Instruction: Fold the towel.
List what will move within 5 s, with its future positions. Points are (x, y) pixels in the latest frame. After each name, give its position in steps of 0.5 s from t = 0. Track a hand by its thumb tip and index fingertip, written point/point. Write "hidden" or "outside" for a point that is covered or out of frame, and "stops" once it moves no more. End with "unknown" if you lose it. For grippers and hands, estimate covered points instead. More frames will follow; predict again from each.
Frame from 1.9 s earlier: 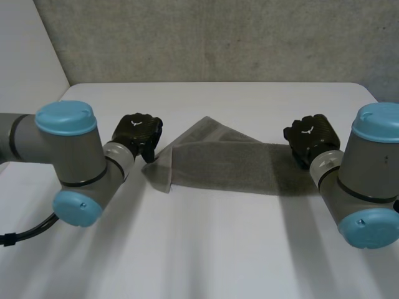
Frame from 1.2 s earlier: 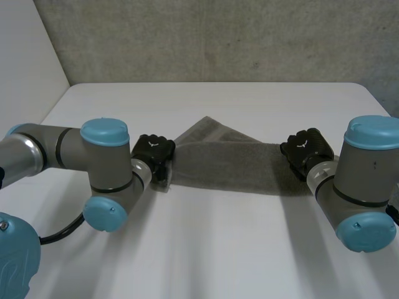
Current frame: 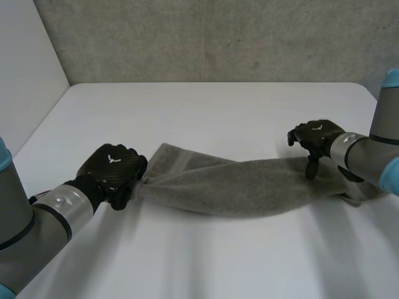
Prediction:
gray towel: (249, 184) (247, 184) (211, 118) (204, 127) (218, 182) (218, 183) (218, 182) (206, 136) (200, 124) (206, 157) (206, 158)
left hand: (127, 199)/(138, 181) (127, 191)/(138, 173) (106, 113)/(109, 93) (106, 132)/(109, 112) (117, 193)/(127, 173) (113, 182)/(122, 163) (110, 175)/(118, 156) (106, 129)/(112, 108) (104, 134)/(111, 114) (105, 193)/(115, 176) (107, 194)/(116, 176)
right hand: (310, 178)/(291, 145) (307, 172)/(293, 155) (310, 103)/(299, 85) (306, 144)/(290, 126) (310, 208)/(281, 178) (282, 184)/(259, 154) (272, 172)/(256, 157) (283, 130)/(269, 111) (289, 140)/(275, 119) (285, 202)/(269, 183) (285, 202)/(270, 184)

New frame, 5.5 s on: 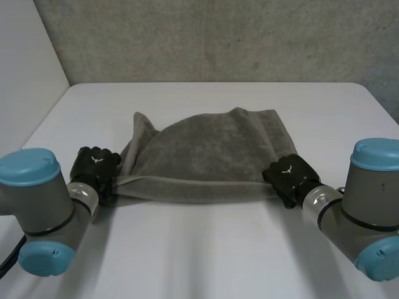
gray towel: (206, 159) (204, 159) (206, 156) (208, 142) (204, 135) (198, 130) (218, 159) (204, 158) stops
left hand: (110, 195)/(116, 176) (97, 189)/(103, 169) (100, 181)/(107, 162) (84, 129)/(93, 110) (90, 136)/(99, 116) (102, 154)/(108, 133) (74, 168)/(85, 148) (111, 139)/(116, 125) (123, 133)/(133, 104) (115, 158)/(126, 110) (113, 172)/(125, 116)
right hand: (286, 203)/(270, 184) (295, 202)/(280, 184) (308, 181)/(294, 162) (343, 126)/(322, 107) (328, 133)/(308, 114) (302, 153)/(287, 133) (340, 173)/(315, 149) (297, 148)/(285, 131) (288, 140)/(276, 118) (312, 170)/(294, 134) (321, 184)/(305, 153)

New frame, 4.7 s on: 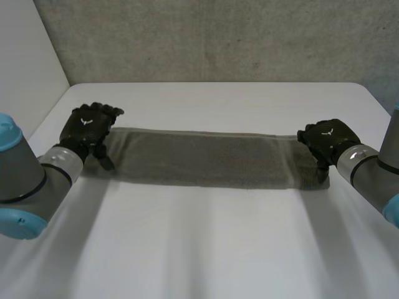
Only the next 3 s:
gray towel: (206, 159) (206, 159) (222, 161) (273, 171) (230, 168) (229, 169) (210, 162)
left hand: (112, 168)/(123, 112) (113, 174)/(126, 118) (113, 175)/(125, 118) (111, 171)/(123, 113) (116, 165)/(129, 105) (119, 171)/(133, 111) (121, 164)/(134, 103)
right hand: (321, 181)/(301, 141) (322, 186)/(308, 162) (320, 183)/(308, 165) outside (220, 173)/(204, 151) (286, 195)/(271, 174) (210, 187)/(195, 164)

